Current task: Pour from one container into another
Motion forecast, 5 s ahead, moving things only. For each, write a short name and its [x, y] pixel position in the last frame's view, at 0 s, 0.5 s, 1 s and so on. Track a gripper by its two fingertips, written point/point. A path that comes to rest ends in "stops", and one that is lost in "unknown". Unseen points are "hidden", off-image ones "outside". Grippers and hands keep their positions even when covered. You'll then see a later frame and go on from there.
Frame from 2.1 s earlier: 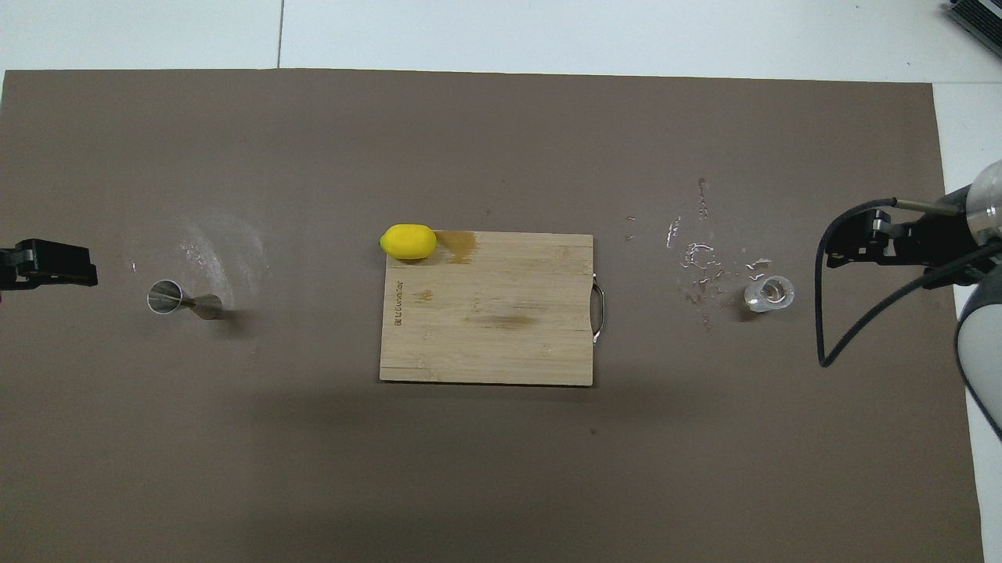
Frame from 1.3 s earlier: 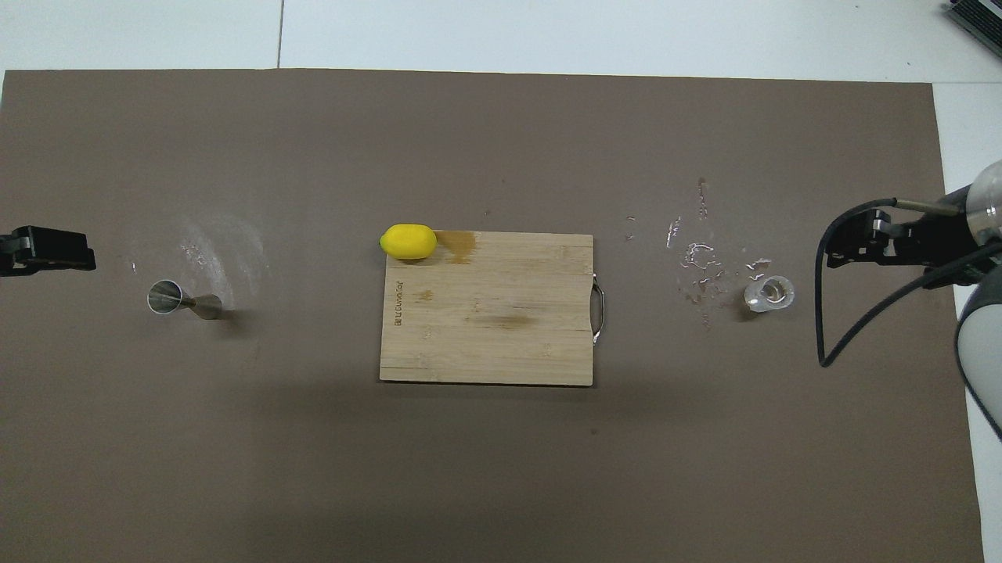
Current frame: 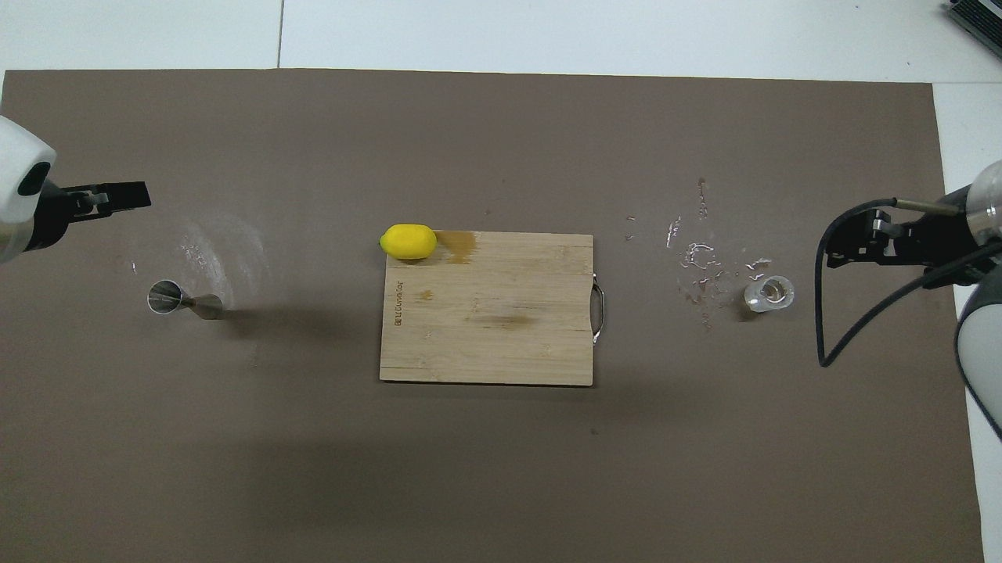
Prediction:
robot's left gripper: [141, 194]/[67, 208] [128, 216]/[55, 234] [137, 227]/[62, 244] [143, 240]/[74, 243] [146, 255]/[96, 233] [146, 284]/[127, 235] [152, 302]/[150, 248] [167, 312]/[166, 254] [166, 322]/[165, 264] [155, 329]/[154, 271] [159, 328]/[157, 270]
robot's right gripper: [925, 277]/[835, 258] [925, 277]/[835, 258] [931, 270]/[840, 257] [918, 266]/[828, 258] [901, 266]/[814, 259] stops

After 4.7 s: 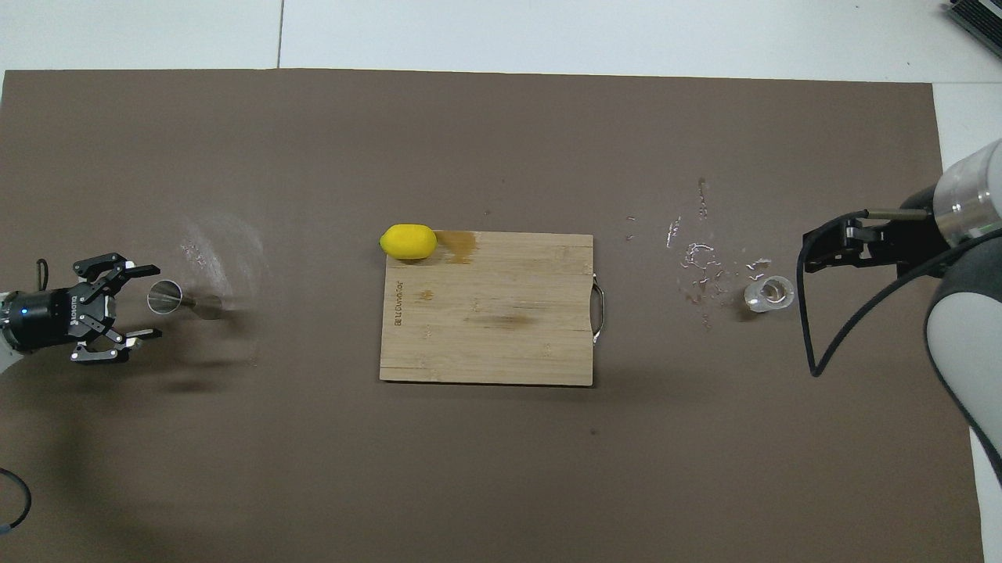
steel jigger: [183, 300] [183, 300] [183, 300] [183, 299] [200, 289] [253, 283] [346, 288] [437, 283] [504, 286] [532, 297] [529, 296]
robot's left gripper: [157, 329]/[155, 270] [162, 328]/[160, 271] [170, 321]/[168, 275] [174, 313]/[172, 281] [190, 299]/[189, 266] [238, 290]/[241, 255] [337, 303]/[338, 267] [463, 293]/[457, 259] [528, 299]/[517, 268] [545, 308]/[532, 277] [533, 317]/[510, 262]
robot's right gripper: [898, 269]/[811, 262] [898, 269]/[811, 263] [898, 269]/[811, 263] [898, 270]/[811, 263] [898, 270]/[811, 264] [898, 271]/[811, 264] [899, 271]/[812, 264] [900, 268]/[813, 258] [910, 257]/[828, 229] [872, 268]/[817, 218] [839, 287]/[805, 232]

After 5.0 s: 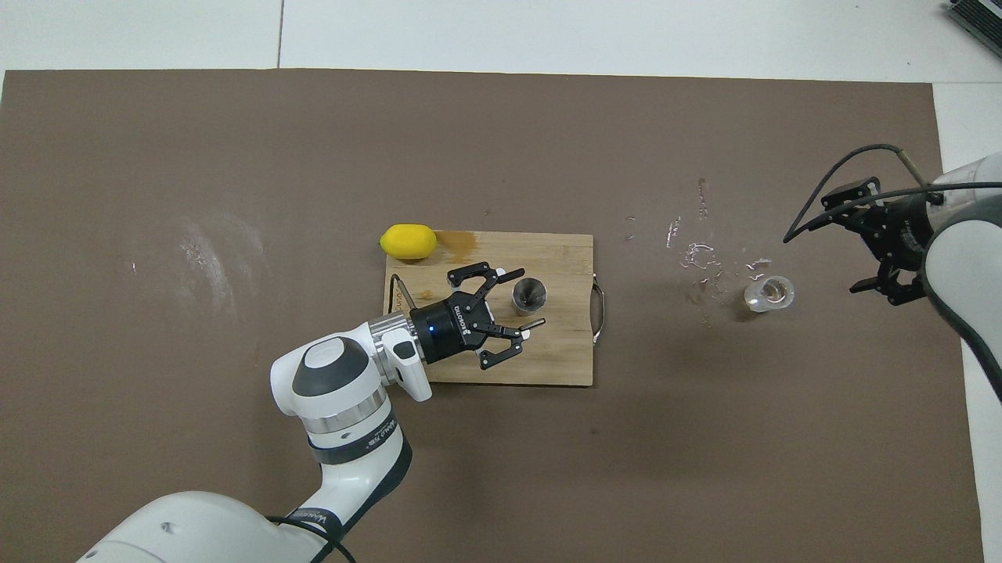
small clear glass: [769, 294] [769, 294] [769, 294] [769, 294] [769, 294] [768, 293] [757, 286] [721, 277] [658, 268] [608, 262] [573, 269]
robot's left gripper: [533, 317]/[509, 262] [469, 302]/[450, 246] [368, 327]/[362, 267] [231, 345]/[236, 286] [70, 320]/[80, 256] [12, 305]/[16, 230] [19, 293]/outside [38, 283]/outside [56, 278]/outside [67, 264]/outside [98, 265]/[11, 283]
robot's right gripper: [838, 287]/[805, 232] [827, 301]/[809, 245] [809, 310]/[800, 255] [786, 321]/[775, 269] [776, 322]/[768, 272] [764, 308]/[761, 279] [759, 302]/[755, 273] [712, 295]/[709, 265] [654, 286]/[653, 255] [599, 281]/[600, 249] [567, 288]/[568, 256]

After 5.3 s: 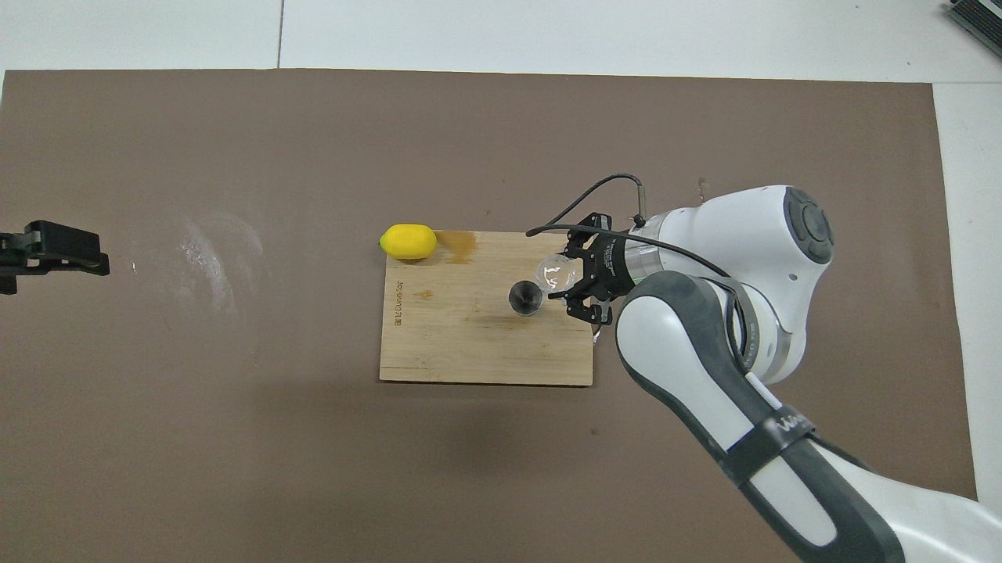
small clear glass: [556, 275] [560, 277] [555, 281] [550, 286] [558, 285] [559, 287] [560, 289] [563, 291] [566, 287] [569, 282] [600, 263]
robot's left gripper: [98, 263]/[10, 282] [92, 259]/[5, 277] [95, 253]/[9, 261] [115, 253]/[29, 260] stops
robot's right gripper: [555, 295]/[555, 262] [561, 295]/[559, 263] [558, 301]/[553, 268] [560, 299]/[554, 267] [568, 294]/[560, 263] [573, 296]/[561, 266] [580, 296]/[565, 267] [580, 297]/[564, 268] [575, 300]/[562, 270] [577, 295]/[567, 263] [586, 284]/[582, 252]

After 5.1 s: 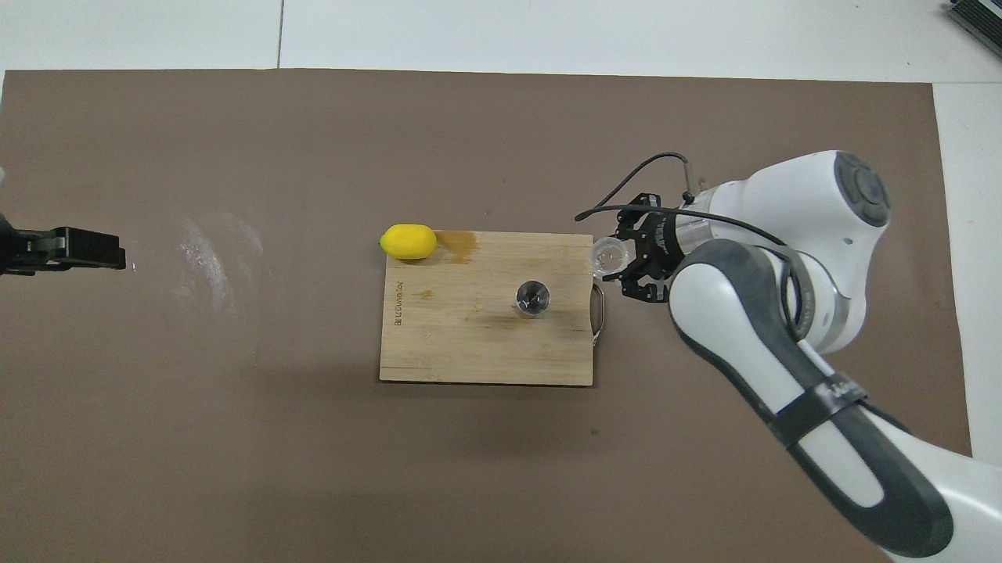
small clear glass: [611, 257] [672, 267] [733, 279] [756, 292] stops
robot's right gripper: [605, 277]/[602, 246] [679, 277]/[678, 247] [726, 294]/[723, 264] [751, 306]/[747, 278] [758, 310]/[752, 274] [786, 301]/[778, 244] [793, 305]/[763, 251] [792, 296]/[733, 271] [856, 275]/[773, 261] [873, 278]/[785, 264] [868, 287]/[781, 273]

